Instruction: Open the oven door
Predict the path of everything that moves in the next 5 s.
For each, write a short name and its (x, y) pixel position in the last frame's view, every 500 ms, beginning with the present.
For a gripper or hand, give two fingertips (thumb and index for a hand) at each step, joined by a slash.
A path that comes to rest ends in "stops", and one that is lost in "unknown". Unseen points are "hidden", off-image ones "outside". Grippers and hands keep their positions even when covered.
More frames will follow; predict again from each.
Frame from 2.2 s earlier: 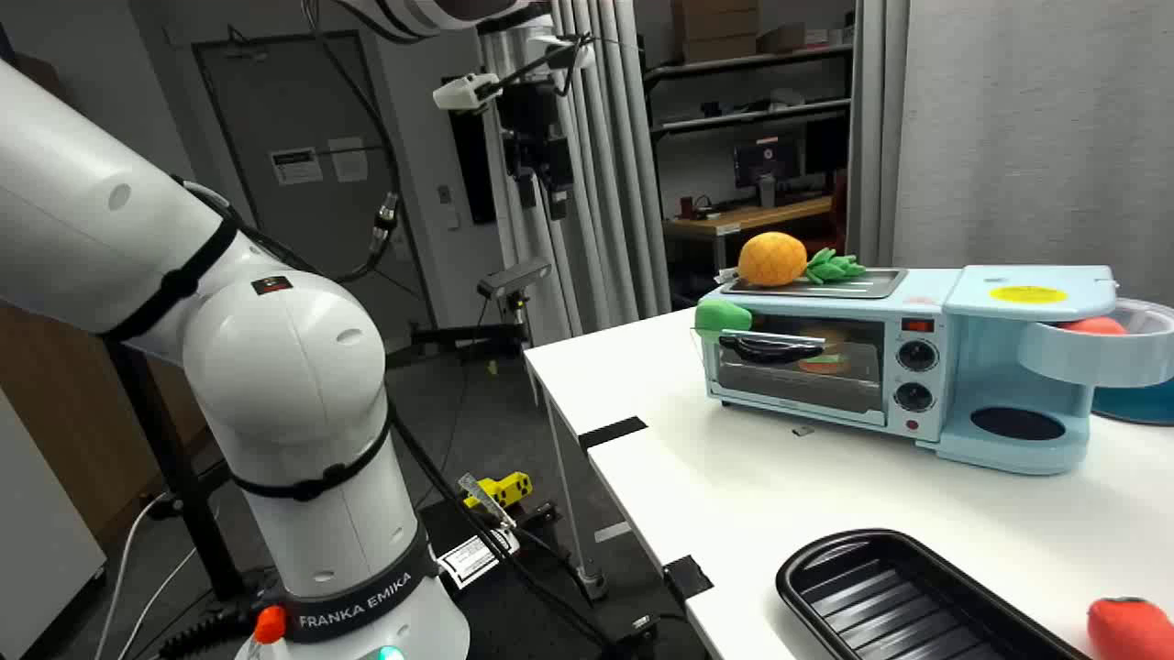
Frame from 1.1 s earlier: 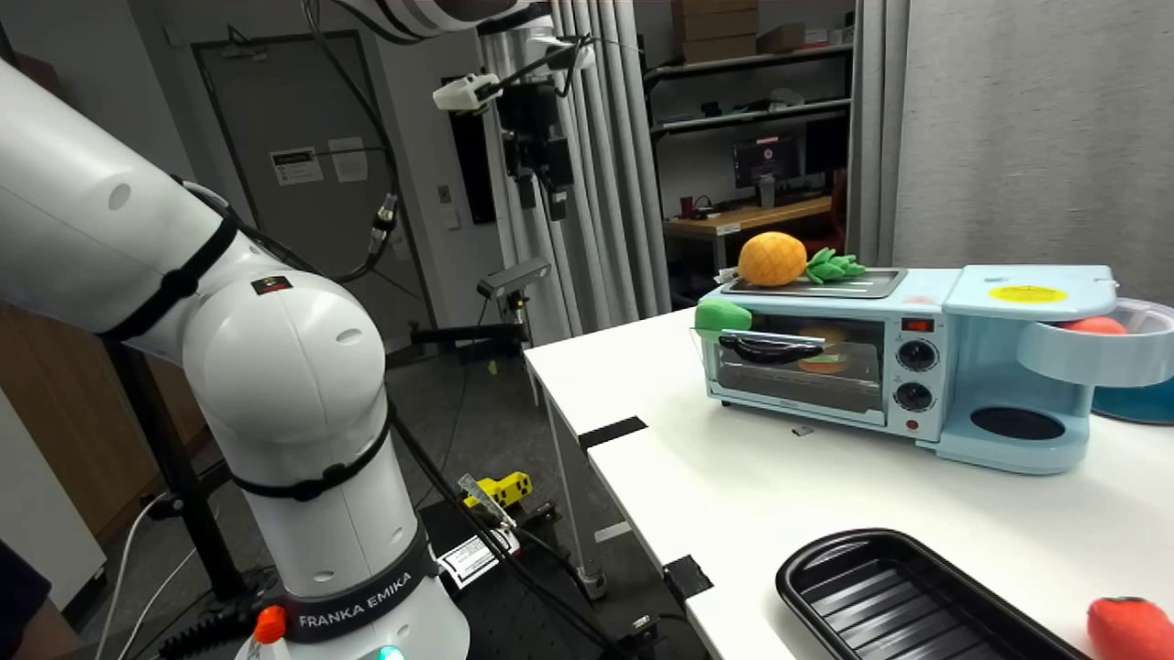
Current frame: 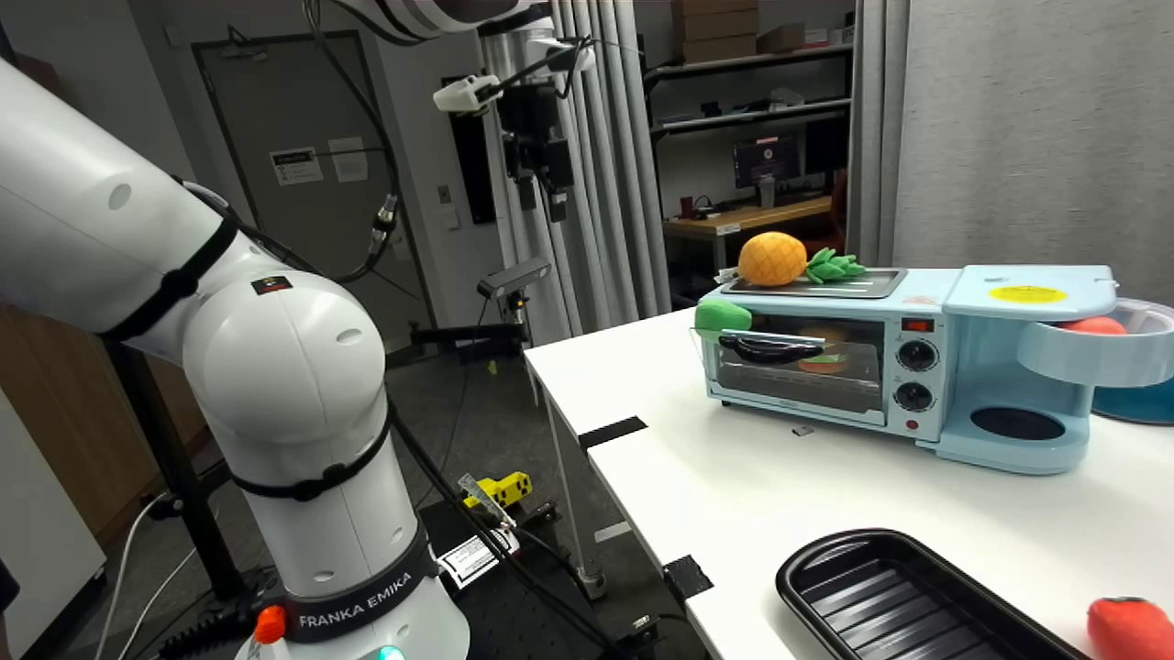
white VR controller: hidden hidden (70, 299) (108, 303) (13, 309) (18, 331) (47, 342) (76, 354) (99, 361) (119, 366) (138, 371)
human hand: outside (16, 300)/(34, 314) (81, 297)/(121, 317) (124, 297)/(166, 318) (21, 282)/(80, 302) (21, 304)/(92, 321) (54, 325)/(122, 331) (88, 347)/(151, 341) (112, 357)/(170, 352) (131, 362)/(183, 362) (151, 367)/(196, 373)
gripper: (559, 218)/(531, 208) (576, 225)/(549, 215) (638, 238)/(610, 227) (706, 260)/(673, 249) (721, 262)/(686, 253) (730, 268)/(692, 258) (760, 280)/(712, 271) (791, 308)/(738, 299) (801, 319)/(746, 310) (811, 320)/(754, 313) (827, 329)/(768, 322)

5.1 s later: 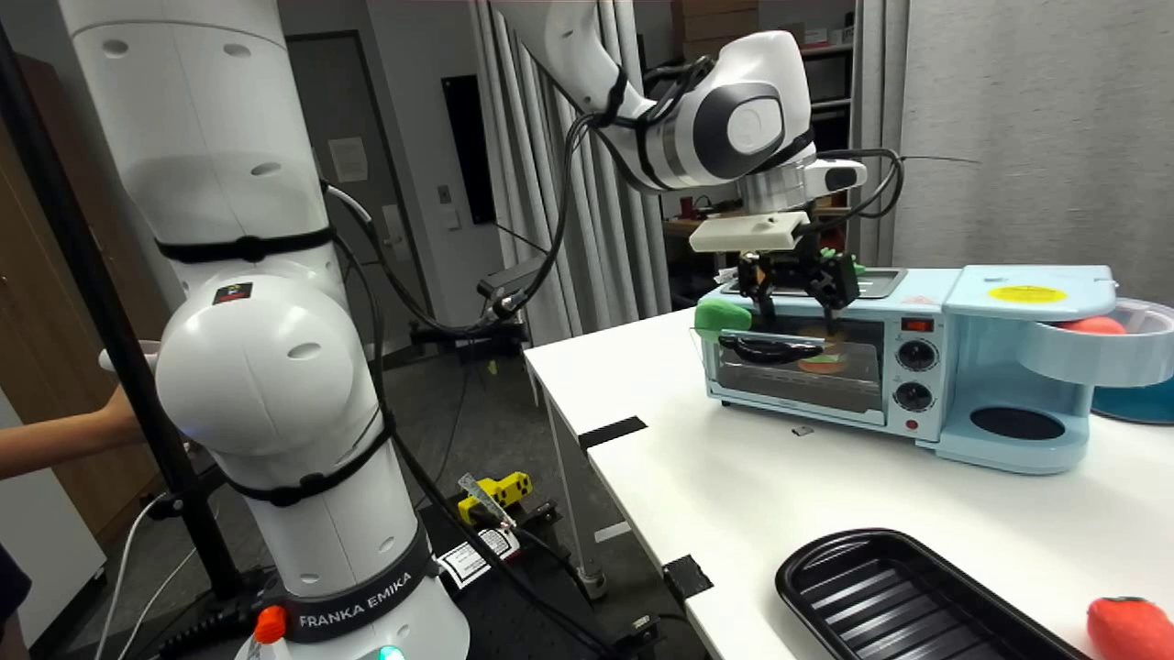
glass oven door: (794, 365) (793, 366) (790, 375) (784, 389) (777, 409) (773, 427) (772, 436) stops
green plush toy: (721, 319) (721, 320) (742, 346) (748, 368) (747, 380) stops
white VR controller: (143, 372) (113, 390) (104, 408) (108, 428) (119, 453) (166, 464) (199, 458) (170, 411) (133, 369) (79, 353) hidden
human hand: (156, 368)/(200, 376) (124, 390)/(177, 401) (119, 406)/(170, 417) (126, 416)/(174, 431) (136, 438)/(183, 454) (162, 460)/(206, 470) (187, 462)/(228, 473) (170, 408)/(213, 419) (138, 362)/(187, 370) (83, 350)/(152, 347) (52, 326)/(108, 325)
gripper: (831, 331)/(771, 324) (842, 345)/(782, 336) (845, 353)/(784, 342) (829, 380)/(769, 365) (813, 410)/(756, 389) (808, 451)/(751, 424) (817, 481)/(758, 451) (819, 487)/(760, 458) (811, 451)/(754, 426) (791, 386)/(740, 372) (784, 348)/(733, 339)

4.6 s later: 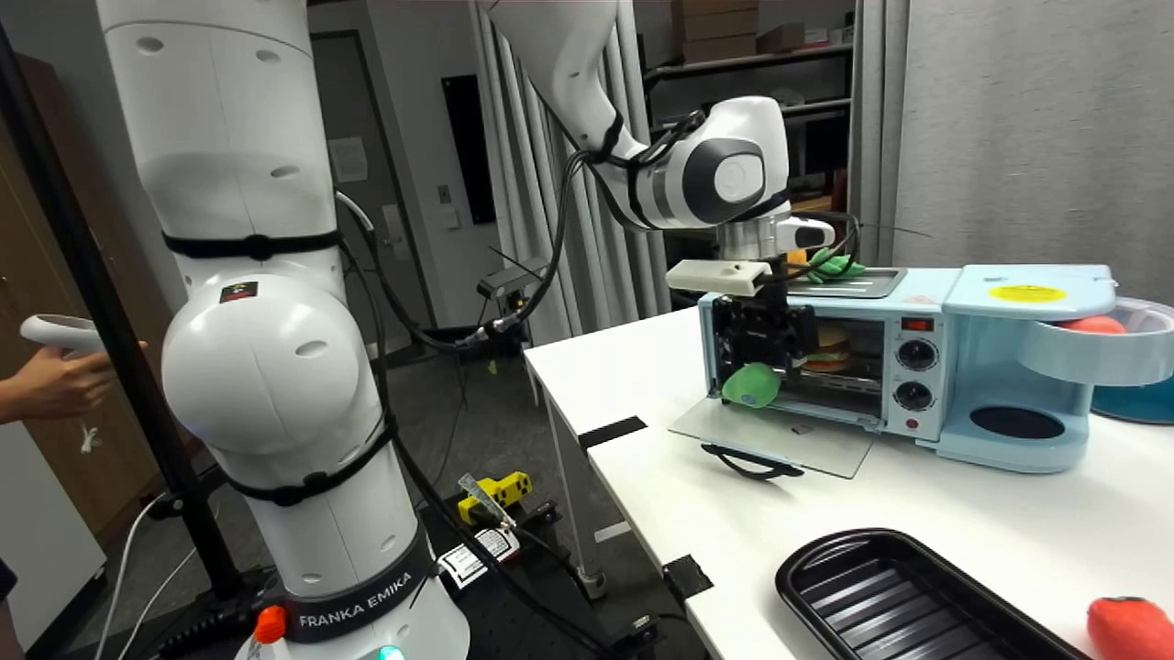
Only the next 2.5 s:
human hand: (71, 348)/(145, 343) (47, 321)/(99, 321) (23, 293)/(52, 299) (0, 268)/(9, 279) outside outside
gripper: (791, 380)/(739, 366) (780, 337)/(729, 330) (759, 291)/(709, 289) (747, 268)/(697, 269) stops

